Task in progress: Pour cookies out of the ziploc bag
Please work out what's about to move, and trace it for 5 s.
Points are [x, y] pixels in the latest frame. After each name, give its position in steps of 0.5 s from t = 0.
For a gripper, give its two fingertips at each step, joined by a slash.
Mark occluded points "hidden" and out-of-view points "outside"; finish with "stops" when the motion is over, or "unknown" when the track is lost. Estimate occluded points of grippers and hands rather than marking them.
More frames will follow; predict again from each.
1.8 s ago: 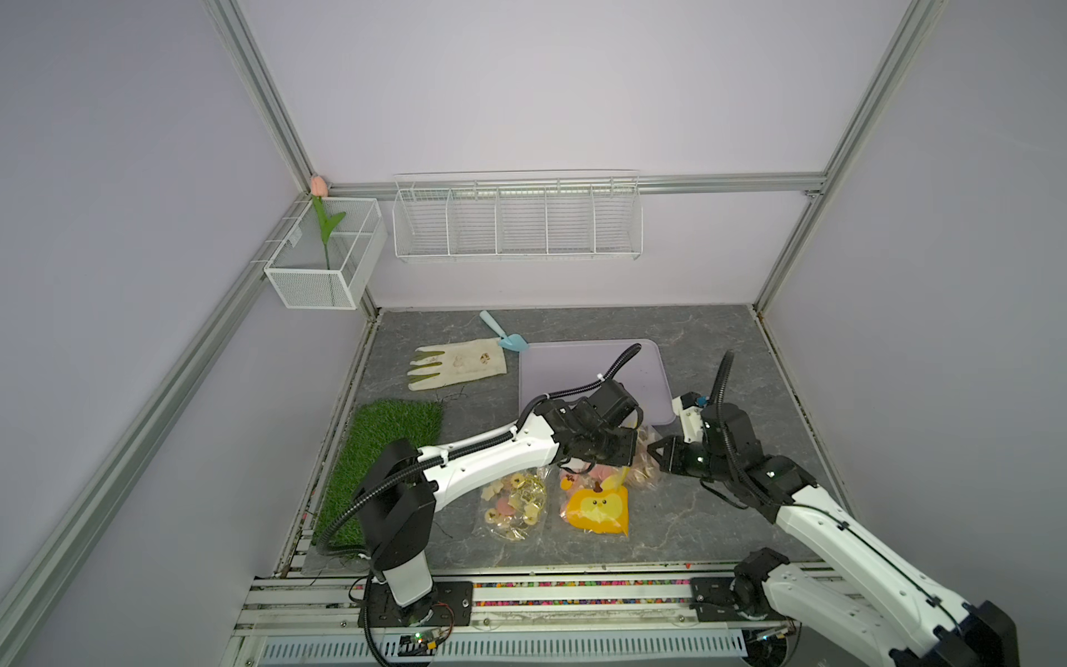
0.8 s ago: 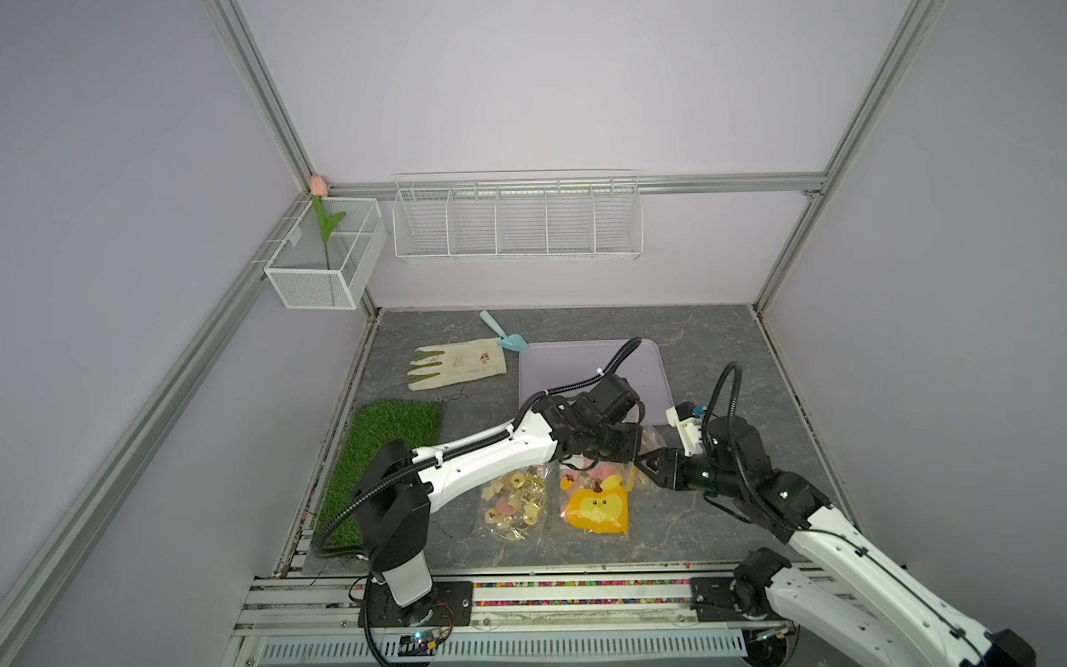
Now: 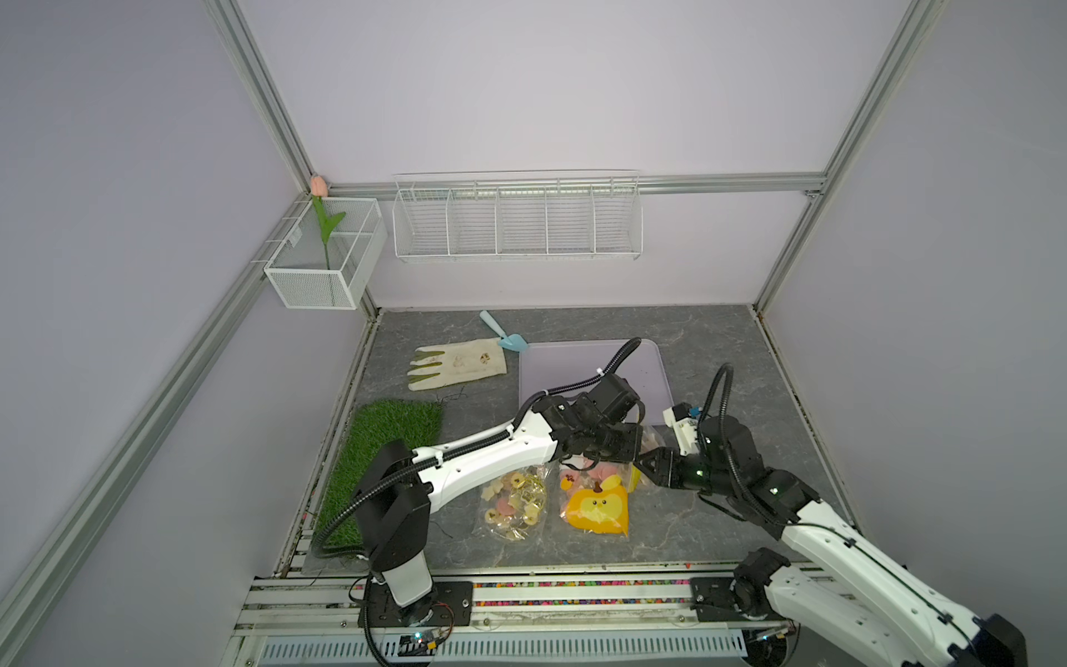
robot's right gripper: [633, 460]/[642, 461] [633, 462]/[639, 463] [630, 462]/[636, 462] [630, 460]/[631, 460] [632, 458]/[632, 458] [631, 458]/[632, 458] [634, 461]/[634, 461] [637, 460]/[637, 460] [642, 453]/[642, 453] [650, 447]/[651, 447] [662, 452]/[663, 452]

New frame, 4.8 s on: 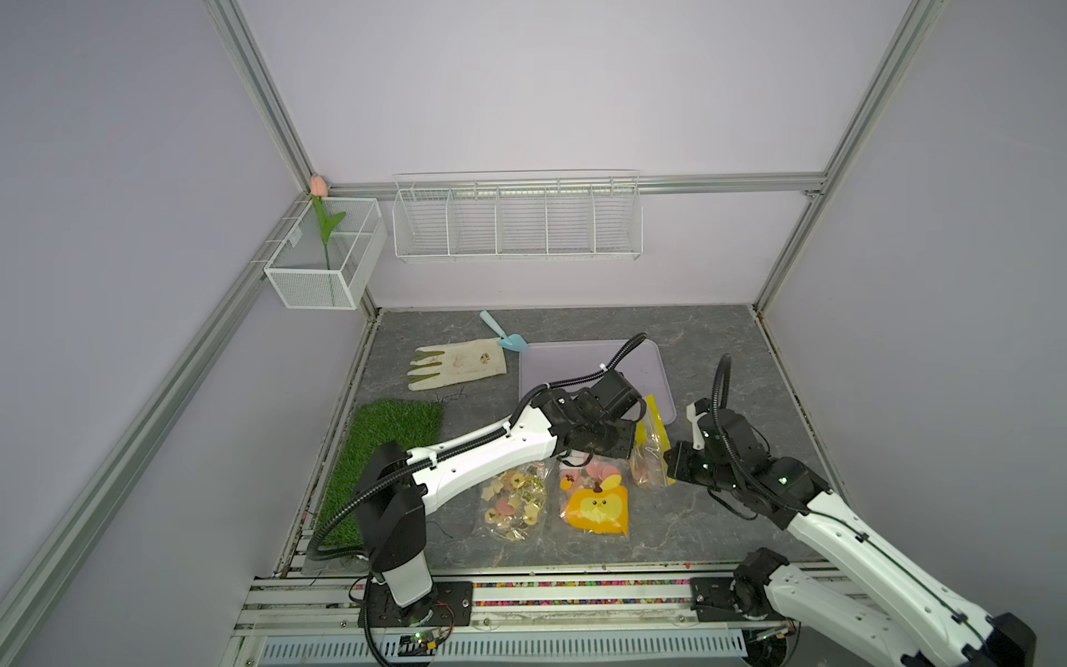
robot's left gripper: [621, 443]/[623, 444] [634, 442]/[648, 444] [640, 440]/[655, 442] [641, 445]/[648, 446] [641, 449]/[649, 449] [648, 450]/[650, 449] [643, 450]/[645, 450] [638, 447]/[639, 447] stops
robot's right gripper: [664, 454]/[665, 455] [653, 449]/[654, 450] [647, 448]/[647, 448] [647, 447]/[648, 448] [648, 448]/[649, 449] [650, 448]/[651, 449] [654, 450]/[654, 450] [655, 446]/[656, 446] [668, 445]/[669, 445] [681, 444]/[683, 444] [661, 441]/[688, 442]

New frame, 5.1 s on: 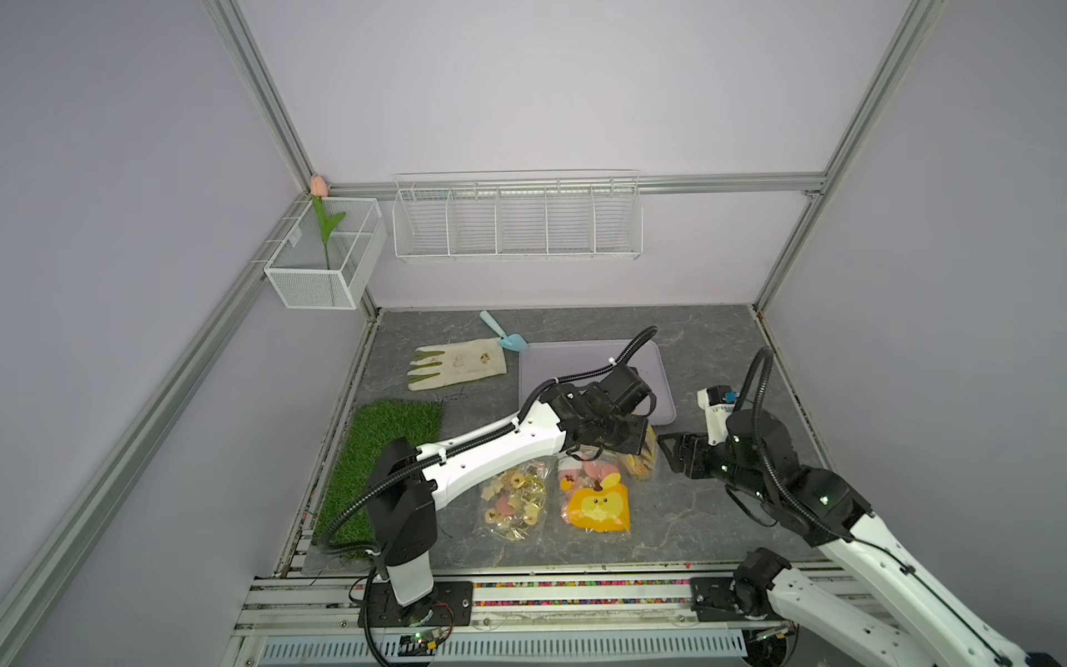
clear ziploc bag with yellow seal: [638, 449] [640, 447] [642, 446] [644, 444] [652, 437] [659, 435] [648, 426] [647, 424] [640, 422] [632, 419] [625, 424]
pile of assorted cookies: [637, 462] [638, 460] [640, 459] [642, 459] [644, 454] [645, 454] [632, 446] [633, 445] [626, 442] [622, 435] [614, 434]
robot's left gripper: [634, 439]/[636, 439] [636, 437]/[638, 437] [635, 440]/[637, 441] [637, 441]/[639, 442] [631, 426]/[633, 426] [633, 420]/[635, 421] [622, 414]/[624, 414] [631, 416]/[633, 416] [632, 409]/[634, 409] [634, 398]/[636, 399] [628, 394]/[630, 395]
robot's right gripper: [659, 437]/[688, 438] [642, 426]/[670, 424] [635, 428]/[660, 426] [642, 422]/[645, 422] [679, 417]/[680, 418] [692, 423]/[693, 423] [692, 421]/[708, 427] [670, 423]/[699, 422] [640, 435]/[665, 424] [633, 423]/[654, 413] [629, 423]/[642, 415]

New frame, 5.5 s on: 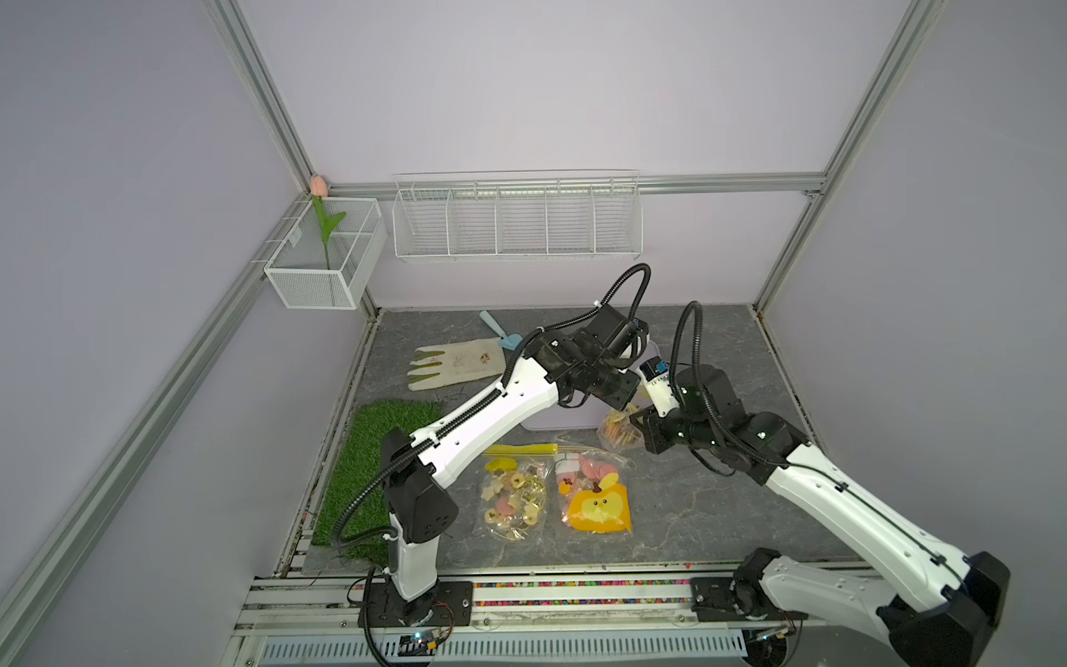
clear ziploc bag with yellow seal: [627, 422] [634, 439] [620, 428] [617, 423] [628, 425] [633, 426] [635, 426] [637, 427] [640, 429] stops
robot's left gripper: [624, 388]/[629, 391] [580, 371]/[607, 381] [535, 392]/[560, 389] [552, 419]/[576, 410] [568, 420]/[591, 406] [584, 433]/[601, 418] [589, 430]/[603, 416] [589, 432]/[602, 418] [597, 428]/[604, 417] [602, 420]/[603, 419] [602, 418]/[603, 417]
robot's right gripper: [630, 418]/[631, 417] [625, 406]/[626, 406] [616, 385]/[617, 385] [624, 401]/[625, 401] [647, 409]/[648, 409] [655, 411]/[655, 411] [658, 412]/[659, 412] [661, 413]/[662, 413] [661, 413]/[662, 413] [662, 415]/[663, 415] [665, 403]/[666, 404]

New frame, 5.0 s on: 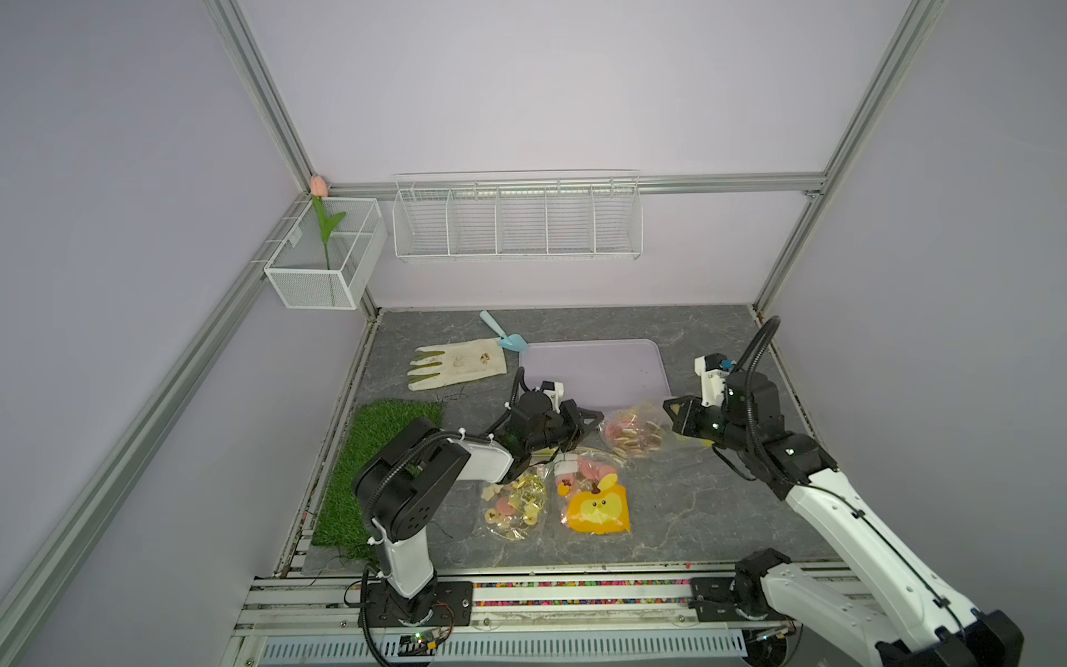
clear ziploc bag with yellow seal: [647, 430] [629, 409] [603, 385] [600, 384] [598, 375] [602, 362] [603, 364] [609, 369] [614, 370] [619, 372] [612, 359]
pile of assorted cookies: [632, 434] [612, 410] [590, 385] [590, 382] [590, 374] [598, 364] [600, 366] [605, 370] [618, 381] [627, 389] [630, 384]
robot's left gripper: [602, 418]/[603, 417] [591, 388]/[592, 387] [584, 353]/[585, 352] [582, 349]/[583, 348] [587, 338]/[588, 337] [593, 324]/[594, 324] [595, 327]/[596, 327] [592, 331]/[594, 331] [598, 319]/[599, 319] stops
robot's right gripper: [665, 403]/[666, 404] [649, 385]/[650, 385] [636, 372]/[636, 373] [631, 375]/[632, 375] [627, 371]/[627, 371] [626, 359]/[627, 359] [621, 359]/[625, 362] [636, 366]/[637, 367] [633, 369]/[634, 369] [630, 371]/[630, 372] [627, 354]/[628, 354]

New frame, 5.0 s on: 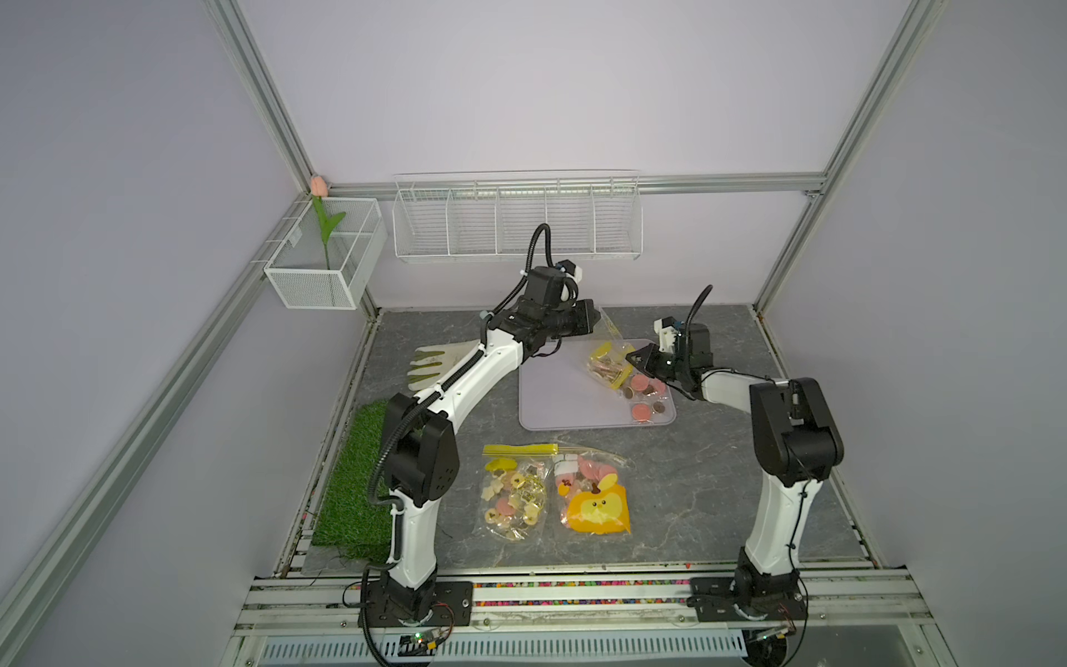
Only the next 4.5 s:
robot's left gripper: [600, 317]/[601, 317] [600, 314]/[602, 313] [588, 313]/[616, 313] [588, 324]/[611, 327] [591, 325]/[599, 326] [593, 325]/[595, 325] [595, 321]/[596, 321] [604, 324]/[606, 325] [616, 324]/[618, 324] [622, 318]/[624, 319]
robot's right gripper: [627, 354]/[628, 354] [628, 352]/[629, 353] [627, 362]/[627, 362] [623, 364]/[624, 365] [621, 364]/[622, 365] [617, 368]/[618, 368] [603, 365]/[603, 365] [613, 369]/[614, 370] [624, 369]/[629, 373] [633, 370]/[646, 376]

